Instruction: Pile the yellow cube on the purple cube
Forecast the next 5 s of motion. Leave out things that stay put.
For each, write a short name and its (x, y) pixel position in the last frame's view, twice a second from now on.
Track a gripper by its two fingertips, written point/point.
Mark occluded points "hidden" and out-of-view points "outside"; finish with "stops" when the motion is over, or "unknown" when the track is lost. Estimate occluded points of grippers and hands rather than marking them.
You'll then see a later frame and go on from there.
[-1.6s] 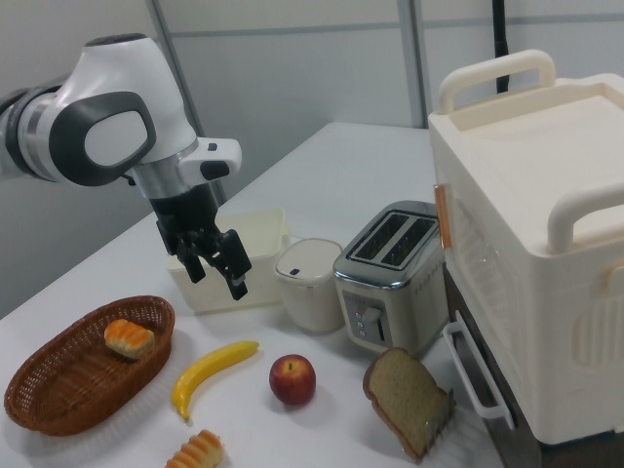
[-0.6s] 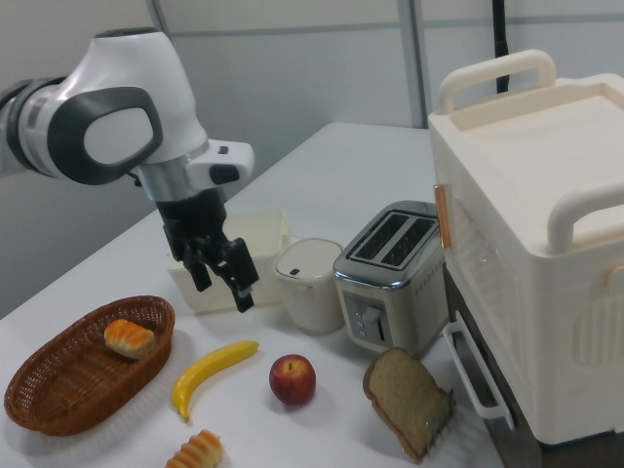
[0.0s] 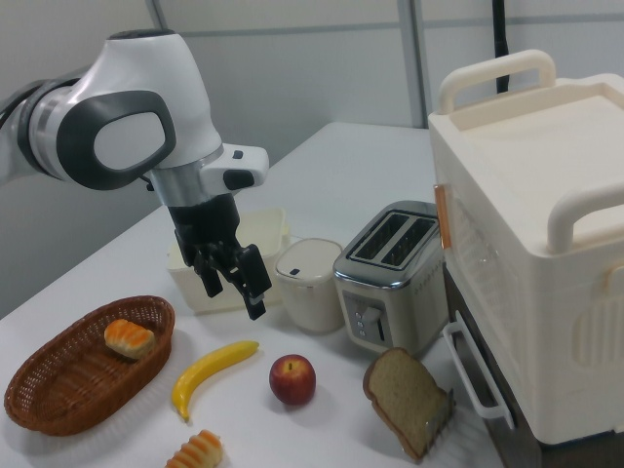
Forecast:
gripper: (258, 316)/(219, 296) (254, 311)/(216, 292) (229, 310)/(189, 289) (199, 325)/(159, 302) (155, 345)/(116, 316) (137, 362)/(96, 333) (135, 366)/(93, 337) (145, 400)/(103, 368) (166, 449)/(125, 415) outside/(131, 439) outside/(135, 453)

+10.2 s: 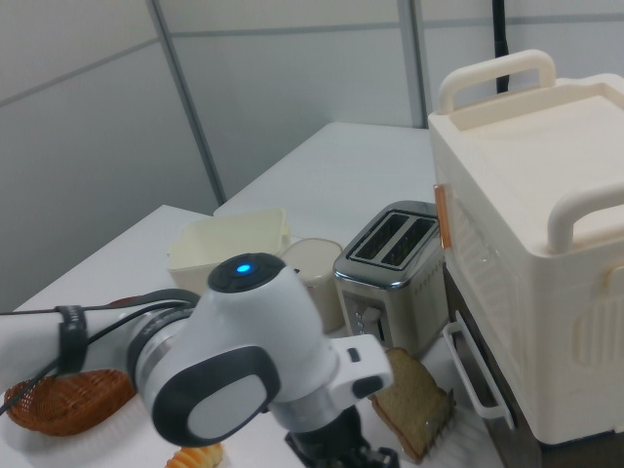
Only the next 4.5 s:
gripper: outside outside outside outside outside outside outside (382, 442)/(329, 416) (281, 362)/(240, 344) (258, 321)/(216, 307)

